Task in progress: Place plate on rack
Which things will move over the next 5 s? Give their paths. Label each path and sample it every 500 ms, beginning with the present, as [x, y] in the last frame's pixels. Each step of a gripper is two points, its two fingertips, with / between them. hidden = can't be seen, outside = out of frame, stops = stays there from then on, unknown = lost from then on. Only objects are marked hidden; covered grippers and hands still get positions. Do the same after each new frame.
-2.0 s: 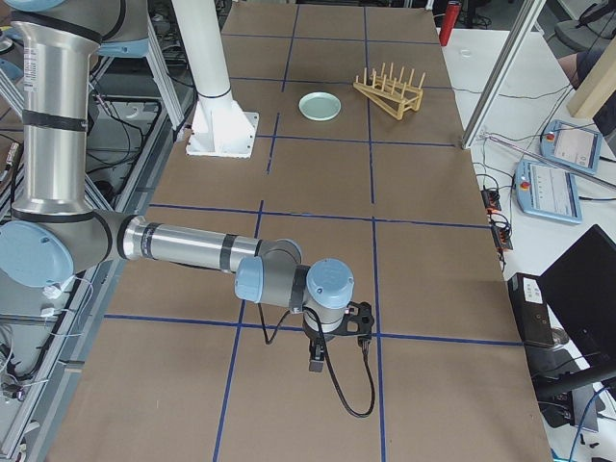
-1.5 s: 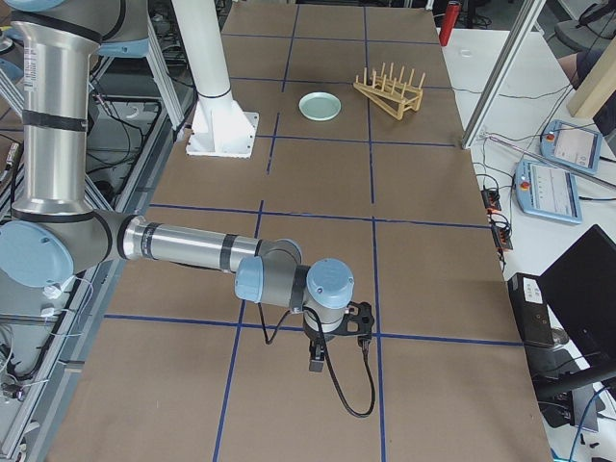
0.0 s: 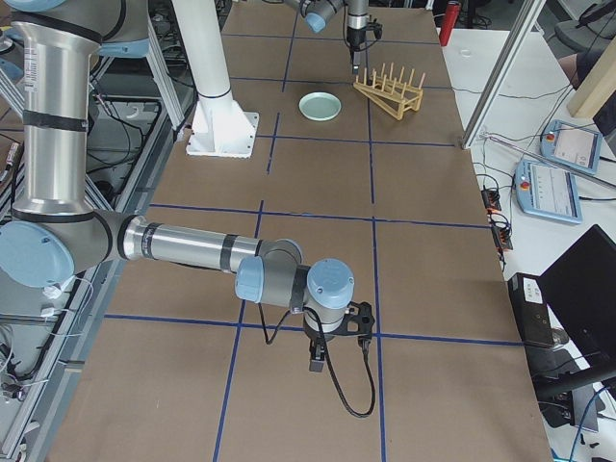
pale green plate: [320, 106] [320, 106] [320, 106] [320, 106] [323, 104] [329, 101] [341, 90] [365, 59] [383, 52] [400, 48] [417, 44]
right gripper: [355, 74]/[354, 70] [335, 109]/[334, 105] [330, 116]/[329, 111] [326, 119]/[326, 115] [327, 117]/[327, 114] [333, 109]/[333, 106] [345, 91]/[345, 89] [372, 49]/[371, 47] [389, 38]/[388, 37] [406, 30]/[404, 30] [422, 22]/[420, 24]

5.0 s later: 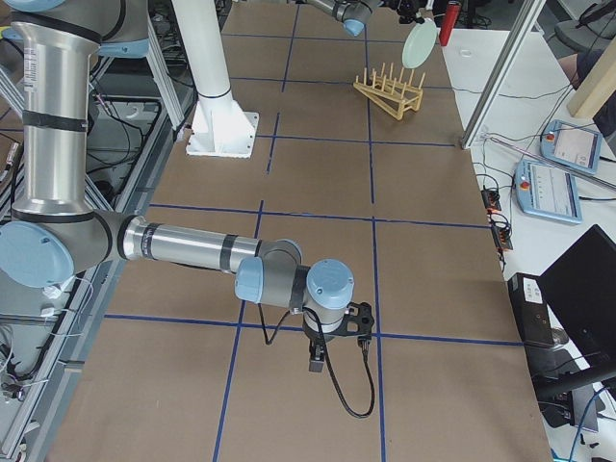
pale green plate: [419, 43] [414, 50] [412, 57] [410, 64] [408, 71] [409, 75] stops
right gripper: [423, 21]/[422, 23] [420, 29]/[418, 31] [417, 37]/[416, 38] [415, 44]/[414, 46] [414, 49]/[411, 52] [413, 42]/[406, 54] [404, 36]/[397, 46] [387, 29]/[384, 30] [376, 24]/[375, 20] outside outside

